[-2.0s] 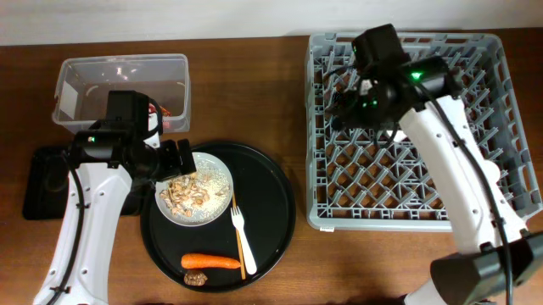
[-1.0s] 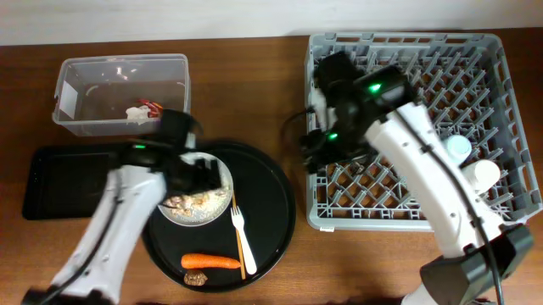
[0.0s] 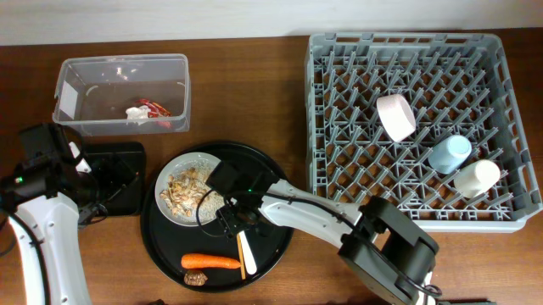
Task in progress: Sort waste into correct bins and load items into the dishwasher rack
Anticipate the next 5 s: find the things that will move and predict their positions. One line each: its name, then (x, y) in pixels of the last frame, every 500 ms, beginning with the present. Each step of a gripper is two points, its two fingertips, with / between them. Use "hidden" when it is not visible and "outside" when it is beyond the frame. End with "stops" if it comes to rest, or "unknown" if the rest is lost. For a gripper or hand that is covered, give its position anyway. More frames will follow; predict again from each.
white plastic fork: (243, 240) (243, 240) (248, 238) (263, 218) (321, 167) (328, 163) stops
wooden chopstick: (238, 230) (238, 230) (241, 229) (248, 226) (249, 225) (249, 225) (249, 225) (249, 225) (249, 224) (284, 174) (330, 149)
light grey plate: (194, 189) (194, 189) (194, 189) (194, 189) (194, 189) (194, 189) (194, 189) (194, 189) (188, 196) stops
rice and peanut shell scraps: (193, 191) (193, 191) (193, 191) (193, 191) (193, 191) (193, 191) (193, 191) (193, 191) (186, 199) stops
robot's left gripper: (97, 207)/(132, 176) (97, 207)/(132, 176) (97, 207)/(132, 176) (98, 207)/(132, 176) (98, 207)/(132, 176) (98, 207)/(132, 176) (98, 207)/(132, 176) (98, 207)/(132, 176) (98, 207)/(132, 176) (98, 207)/(132, 176) (114, 199)/(150, 171)
robot's right gripper: (226, 226)/(248, 214) (233, 222)/(246, 215) (237, 221)/(246, 217) (256, 199)/(257, 199) (330, 137)/(330, 137) (316, 143)/(338, 139) (282, 161)/(306, 155) (240, 222)/(260, 217) (248, 227)/(249, 227) (272, 176)/(272, 176) (340, 145)/(341, 145)

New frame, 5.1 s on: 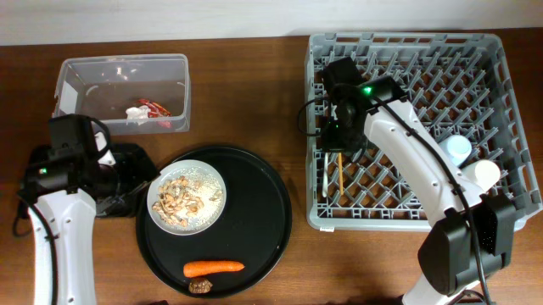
wooden chopstick: (339, 146) (325, 156) stops
orange carrot: (213, 268) (213, 268) (213, 268) (213, 268) (213, 268) (213, 268) (213, 268) (213, 268) (199, 265) stops
brown dried mushroom: (200, 286) (200, 286) (200, 286) (200, 286) (200, 286) (200, 286) (200, 286) (200, 286) (181, 280) stops
robot's left gripper: (119, 197)/(155, 170) (154, 189)/(194, 172) (192, 198)/(233, 191) (219, 203)/(258, 204) (225, 201)/(263, 203) (225, 200)/(263, 202) (224, 198)/(262, 201) (223, 201)/(260, 204) (227, 201)/(244, 202) (228, 197)/(228, 197) (218, 198)/(218, 198)
robot's right gripper: (340, 145)/(340, 145) (314, 153)/(349, 153) (327, 147)/(362, 147) (330, 150)/(362, 150) stops

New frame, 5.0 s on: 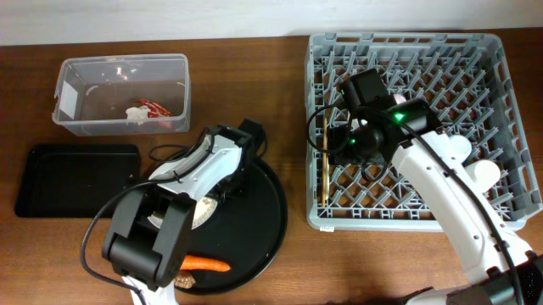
light grey plate: (182, 193) (170, 177) (146, 167) (111, 166) (101, 164) (104, 157) (94, 151) (92, 148) (96, 147) (176, 155) (219, 172)
rice and peanut shell scraps: (182, 197) (168, 180) (144, 170) (111, 175) (100, 187) stops
robot's left gripper: (218, 198)/(218, 198) (214, 186)/(214, 186) (182, 163)/(182, 163) (146, 153)/(146, 153) (132, 147)/(132, 147) (120, 140)/(120, 140) (99, 136)/(99, 136) (91, 134)/(91, 134) (95, 135)/(95, 135) (197, 143)/(197, 143) (253, 186)/(253, 186)
robot's right gripper: (332, 152)/(362, 152) (333, 152)/(361, 152) (334, 154)/(362, 154) (335, 157)/(363, 156) (335, 158)/(363, 157) (336, 159)/(363, 158) (336, 159)/(364, 159) (337, 160)/(364, 160) (337, 162)/(365, 161) stops

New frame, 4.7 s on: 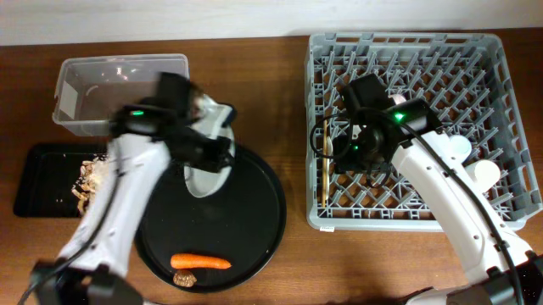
light grey plate: (209, 158) (226, 181) (226, 184) (226, 184) (224, 193) (277, 132) (356, 72) (386, 68) (389, 73) (381, 80) (369, 92)
pink bowl: (396, 118) (396, 118) (396, 118) (396, 118) (396, 118) hidden hidden (400, 124) (404, 126) stops
robot's left gripper: (231, 161)/(231, 161) (244, 185)/(263, 193) (153, 159)/(186, 155) (133, 163)/(166, 155) stops
robot's right gripper: (340, 164)/(367, 163) (338, 164)/(369, 163) (291, 152)/(323, 142) (249, 189)/(273, 180) (259, 193)/(265, 191) (286, 146)/(286, 146) (414, 62)/(414, 62) (404, 70)/(404, 70) (399, 76)/(399, 76) (397, 83)/(397, 83) (360, 107)/(373, 105)

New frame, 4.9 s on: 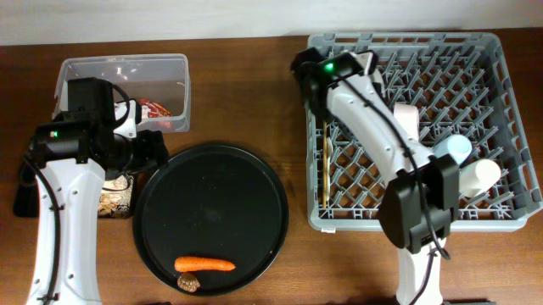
light grey plate: (370, 91) (363, 96) (356, 101) (352, 104) stops
orange carrot: (204, 264) (204, 264) (204, 264) (204, 265) (205, 268) (206, 263) (208, 255) (212, 243) (214, 235) (202, 224) (134, 193)
brown dried mushroom: (188, 282) (188, 282) (188, 282) (189, 282) (191, 281) (193, 278) (195, 276) (194, 273) (194, 270) stops
robot's left gripper: (134, 163)/(167, 155) (134, 163)/(167, 155) (148, 179)/(185, 170) (200, 250)/(233, 225) (209, 269)/(240, 239) (199, 266)/(231, 237) (198, 271)/(229, 242) (199, 246)/(225, 222) (203, 240)/(217, 228) (205, 233)/(213, 226) (126, 179)/(133, 170)
robot's right gripper: (378, 104)/(382, 103) (338, 118)/(369, 112) (364, 123)/(411, 130) (359, 131)/(405, 130) (360, 131)/(406, 130) (366, 130)/(413, 131) stops

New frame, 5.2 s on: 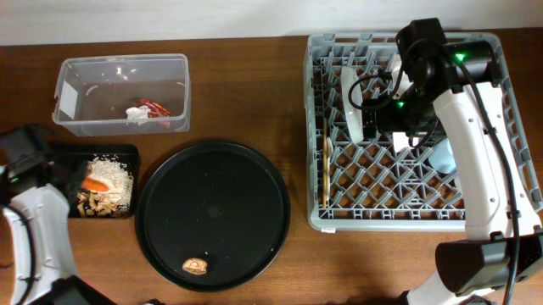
orange carrot: (82, 181) (58, 198) hidden hidden (67, 196) stops
brown dried mushroom: (195, 266) (195, 266) (195, 266) (195, 266) (195, 266) (203, 256) (197, 228) (101, 179) (72, 176) hidden (69, 178)
round black tray: (213, 216) (213, 216) (213, 216) (213, 216) (213, 216) (218, 206) (221, 201) stops
robot's left gripper: (71, 184)/(75, 174) (49, 203)/(53, 192) (54, 203)/(61, 184) (144, 227)/(175, 195) (186, 274)/(217, 247) (197, 262)/(210, 250) (192, 229)/(199, 223) (81, 166)/(85, 159) (57, 181)/(65, 168) (60, 159)/(83, 124) (176, 167)/(218, 163)
robot's right gripper: (367, 133)/(413, 133) (367, 133)/(414, 133) (367, 135)/(414, 135) (367, 135)/(414, 135) (367, 135)/(414, 135) (367, 136)/(414, 136) (367, 136)/(414, 136) (367, 136)/(414, 136) (367, 136)/(414, 136) (373, 129)/(418, 133) (378, 121)/(418, 125)

